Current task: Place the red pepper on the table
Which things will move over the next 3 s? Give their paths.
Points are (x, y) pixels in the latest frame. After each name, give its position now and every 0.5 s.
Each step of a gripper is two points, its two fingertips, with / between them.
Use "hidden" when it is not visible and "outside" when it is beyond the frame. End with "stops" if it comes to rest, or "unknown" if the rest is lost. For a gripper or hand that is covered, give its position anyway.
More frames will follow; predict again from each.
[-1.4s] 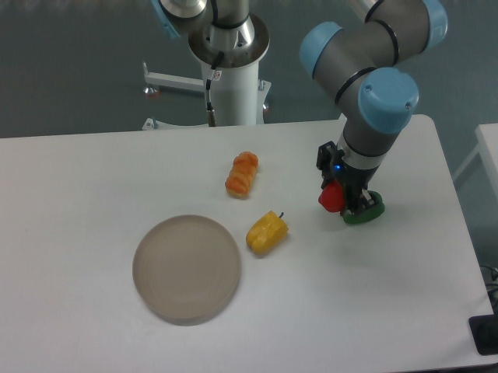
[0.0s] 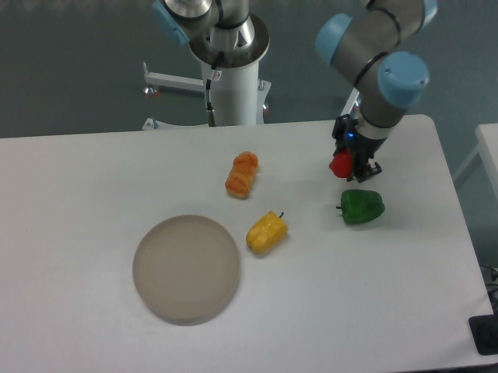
red pepper: (345, 165) (329, 166) (323, 170) (317, 173) stops
black robot gripper: (338, 154)/(354, 178) (322, 155)/(338, 179) (316, 152)/(338, 182) (310, 150)/(337, 185) (323, 152)/(354, 188) (328, 165)/(361, 204) (328, 183)/(364, 226)

